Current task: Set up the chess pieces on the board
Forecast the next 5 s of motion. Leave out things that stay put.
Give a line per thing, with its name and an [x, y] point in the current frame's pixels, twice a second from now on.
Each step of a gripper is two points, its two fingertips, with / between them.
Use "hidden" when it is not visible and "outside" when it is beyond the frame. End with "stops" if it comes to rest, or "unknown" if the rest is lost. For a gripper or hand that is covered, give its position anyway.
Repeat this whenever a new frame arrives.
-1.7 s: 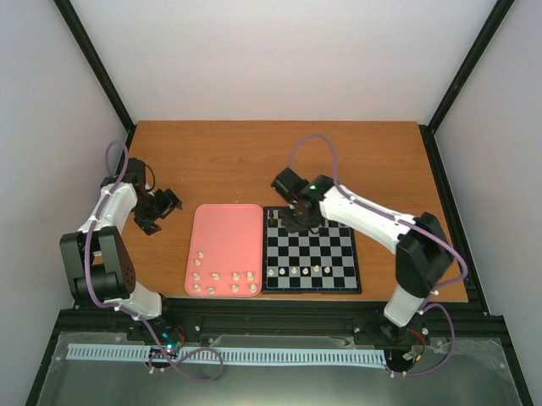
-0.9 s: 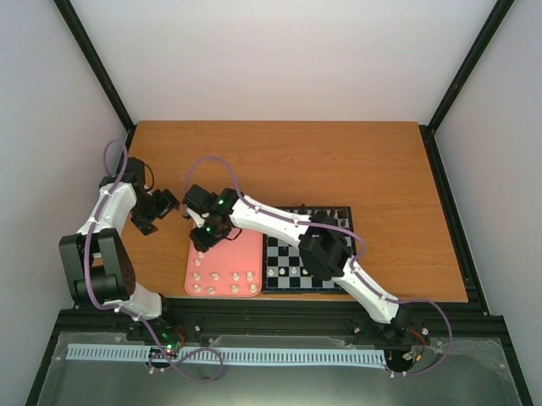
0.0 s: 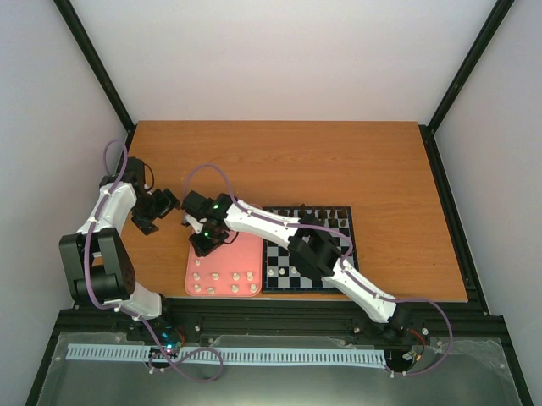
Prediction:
robot's right gripper: [198, 256]/[205, 252] [205, 250]/[205, 250] [284, 222]/[285, 221] [337, 260]/[338, 260] [339, 265]/[339, 265] [340, 268]/[341, 268] [338, 266]/[339, 266] [338, 268]/[338, 268] [338, 269]/[339, 269] [339, 274]/[348, 274] [330, 252]/[344, 252]

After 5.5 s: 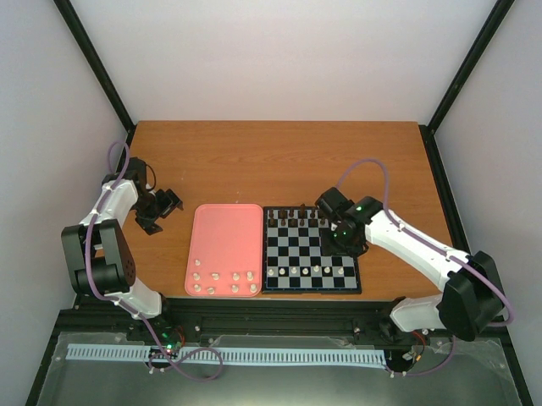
robot's right gripper: [327, 251]/[341, 251] [338, 273]/[346, 273] [337, 273]/[345, 273] [335, 271]/[343, 271] [337, 267]/[347, 267] [273, 225]/[284, 223] [201, 254]/[213, 244] [195, 263]/[205, 254] [193, 264]/[201, 257] [195, 263]/[200, 259] [204, 253]/[205, 252]

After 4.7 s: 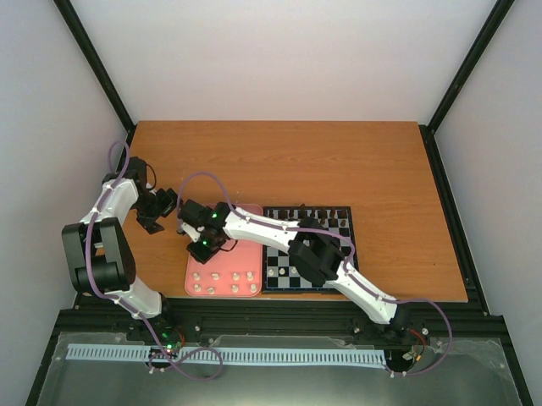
robot's right gripper: [198, 261]/[199, 260] [235, 229]/[235, 229] [336, 248]/[337, 248] [352, 262]/[352, 263] [350, 265]/[350, 265] [350, 267]/[350, 267] stops

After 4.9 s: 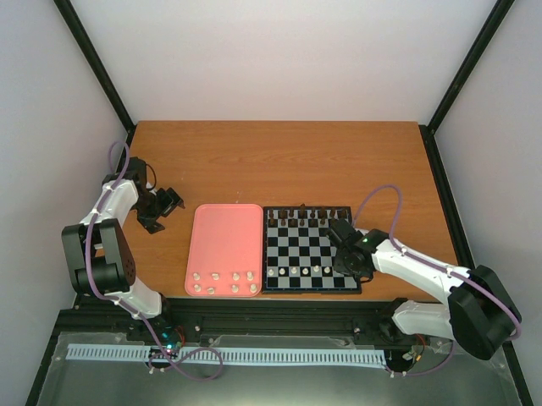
robot's right gripper: [349, 266]/[352, 267] [347, 264]/[358, 267] [322, 230]/[334, 231] [246, 262]/[258, 253] [244, 275]/[255, 265] [245, 278]/[256, 268] [245, 279]/[254, 271] [249, 275]/[250, 274] [254, 259]/[255, 258] [309, 268]/[311, 267] [315, 278]/[316, 278]

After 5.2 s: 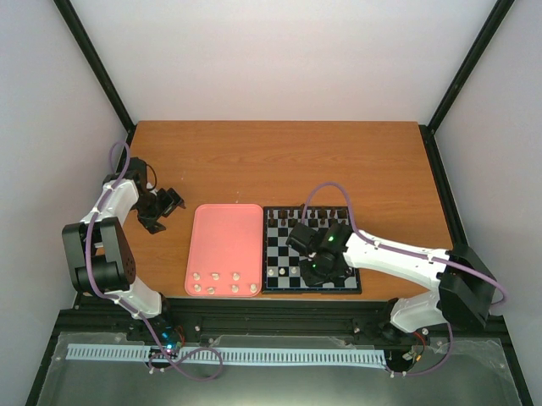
robot's right gripper: [315, 279]/[317, 278] [318, 279]/[320, 279] [318, 278]/[319, 277] [318, 278]/[319, 277] [315, 278]/[321, 277] [305, 267]/[317, 264] [258, 254]/[275, 245] [225, 273]/[239, 260] [229, 281]/[240, 271] [236, 278]/[239, 276] [257, 256]/[258, 255]

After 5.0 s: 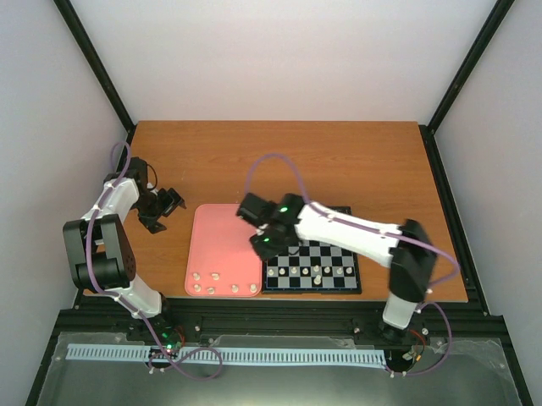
robot's right gripper: [267, 251]/[268, 251] [326, 276]/[328, 276] [332, 279]/[333, 278] [330, 280]/[331, 280] [330, 281]/[331, 281] [329, 281]/[331, 281] [329, 281]/[332, 280] [327, 280]/[333, 279] [321, 267]/[334, 264] [259, 245]/[273, 238] [213, 270]/[224, 259]

